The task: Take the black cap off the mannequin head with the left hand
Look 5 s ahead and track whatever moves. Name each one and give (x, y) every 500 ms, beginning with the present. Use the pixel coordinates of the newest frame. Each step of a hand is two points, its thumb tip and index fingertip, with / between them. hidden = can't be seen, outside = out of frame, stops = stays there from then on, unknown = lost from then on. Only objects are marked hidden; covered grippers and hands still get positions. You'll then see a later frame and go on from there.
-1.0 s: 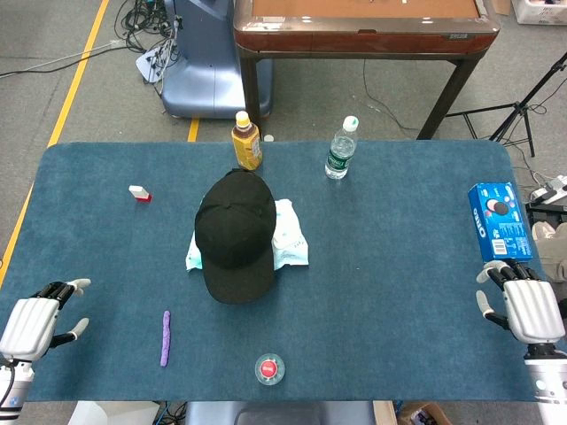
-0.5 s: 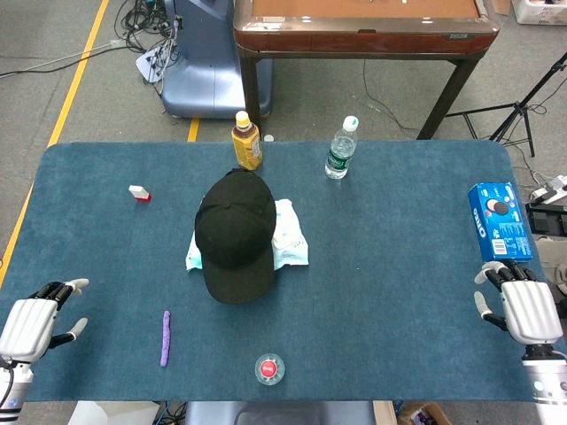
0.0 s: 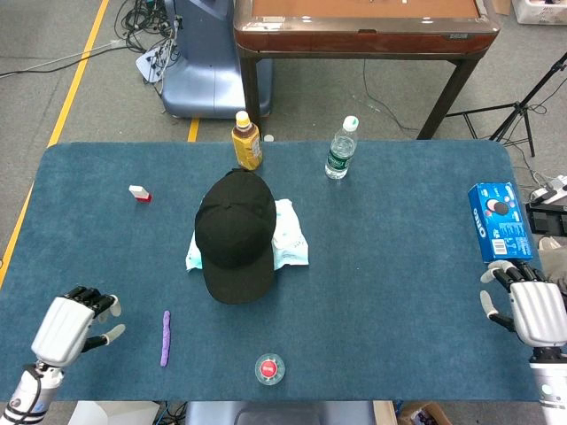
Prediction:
left robot hand: (123, 327)/(118, 314) (178, 326)/(170, 321) (196, 316)/(188, 311) (210, 312)/(201, 308) (222, 308)/(211, 305) (228, 304)/(217, 300) (233, 300)/(221, 294) (226, 294)/(229, 270) (222, 293)/(226, 267) (221, 287)/(225, 270) (221, 284)/(224, 272)
right robot hand: (484, 292)/(483, 280) (492, 292)/(491, 279) (496, 291)/(495, 279) (497, 291)/(496, 279) (507, 291)/(507, 278) (521, 290)/(521, 276) (525, 290)/(525, 276) (521, 290)/(521, 276) stops

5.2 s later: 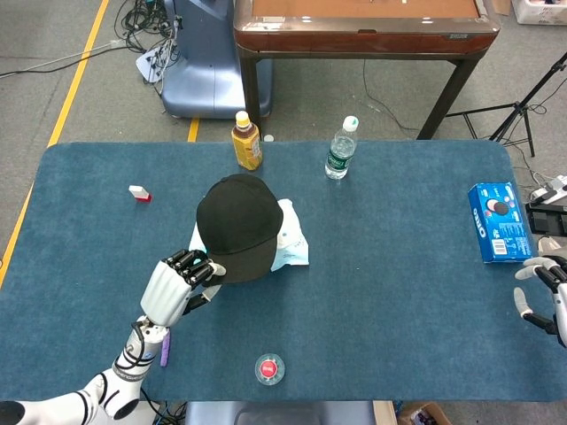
black baseball cap: (238, 228) (238, 218) (236, 199) (228, 177) (203, 163) (166, 167) (150, 195) (144, 217) (139, 241) (135, 261) (130, 282)
left robot hand: (221, 283)/(224, 272) (217, 265)/(221, 253) (210, 234)/(213, 224) (199, 202)/(200, 192) (174, 183)/(174, 173) (138, 189)/(137, 179) (116, 223)/(116, 214) (114, 249)/(116, 239) (114, 282)/(120, 264) (101, 306)/(117, 260) (73, 317)/(87, 278)
right robot hand: (517, 289)/(517, 276) (516, 289)/(516, 275) (515, 288)/(515, 275) (513, 288)/(513, 275) (513, 288)/(513, 275) (512, 288)/(512, 275) (510, 288)/(510, 274) (509, 288)/(509, 274) stops

